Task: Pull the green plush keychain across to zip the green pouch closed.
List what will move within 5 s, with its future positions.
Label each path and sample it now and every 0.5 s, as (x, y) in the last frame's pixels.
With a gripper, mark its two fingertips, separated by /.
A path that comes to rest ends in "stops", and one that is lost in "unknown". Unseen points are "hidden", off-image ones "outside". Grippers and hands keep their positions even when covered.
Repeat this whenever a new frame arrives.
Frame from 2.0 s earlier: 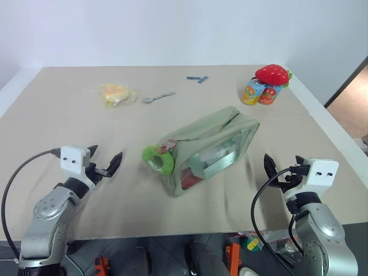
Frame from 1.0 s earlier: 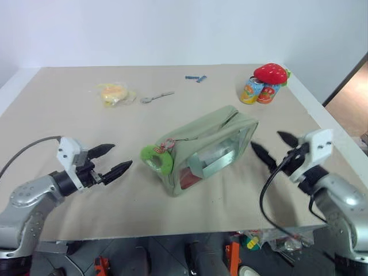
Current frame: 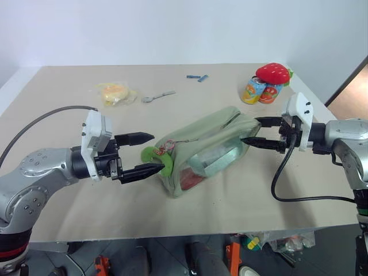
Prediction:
green pouch with clear window: (206, 150) (199, 148) (198, 144) (198, 147) (197, 143) (197, 123) (194, 131) (193, 138) stops
green plush keychain: (158, 160) (142, 150) (143, 134) (141, 139) (139, 139) (147, 111) (141, 119) (147, 117) stops
left gripper: (155, 137)/(165, 166) (152, 136)/(163, 164) (151, 131)/(163, 158) (152, 127)/(164, 154) (151, 129)/(163, 156) (151, 131)/(162, 158) (150, 131)/(161, 158) (124, 113)/(141, 127) (130, 122)/(144, 125) (141, 113)/(143, 114) (140, 117)/(141, 118)
right gripper: (240, 140)/(253, 119) (236, 129)/(243, 121) (237, 124)/(244, 117) (237, 130)/(245, 124) (236, 122)/(243, 116) (235, 117)/(242, 112) (233, 126)/(241, 120) (230, 136)/(237, 131) (228, 138)/(235, 133) stops

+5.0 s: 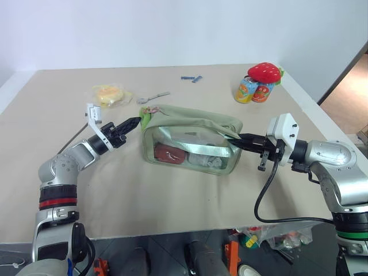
green pouch with clear window: (192, 139) (192, 139) (192, 139) (192, 139) (192, 139) (192, 139) (197, 141) (201, 141) (201, 141) (209, 138) (211, 136)
green plush keychain: (146, 117) (145, 97) (174, 103) (180, 113) (179, 113) (179, 112) (182, 114) (185, 113) (185, 108) (213, 92) (245, 89)
left gripper: (140, 117)/(141, 118) (135, 88)/(137, 89) (166, 90)/(167, 92) (166, 108)/(169, 113) (140, 118)/(152, 136) (152, 129)/(154, 132) (155, 133)/(156, 135) (158, 132)/(159, 134) (159, 132)/(160, 134) (168, 125)/(169, 127) (170, 123)/(171, 125)
right gripper: (227, 140)/(235, 135) (228, 140)/(235, 135) (228, 140)/(235, 134) (227, 139)/(234, 134) (226, 139)/(233, 134) (224, 147)/(238, 135) (210, 126)/(218, 93) (181, 132)/(187, 103) (183, 116)/(187, 109) (213, 99)/(218, 92) (243, 95)/(249, 88)

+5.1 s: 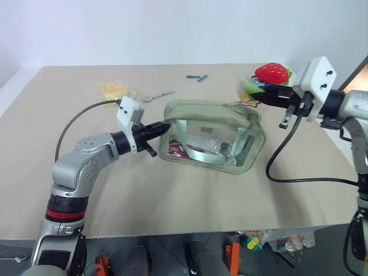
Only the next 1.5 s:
green plush keychain: (251, 89) (271, 128) hidden (260, 145)
left gripper: (170, 123)/(171, 125) (167, 121)/(168, 124) (166, 121)/(170, 125) (155, 116)/(172, 132)
right gripper: (250, 95)/(255, 88) (267, 132)/(269, 128) (256, 149)/(260, 141) (259, 129)/(273, 107)

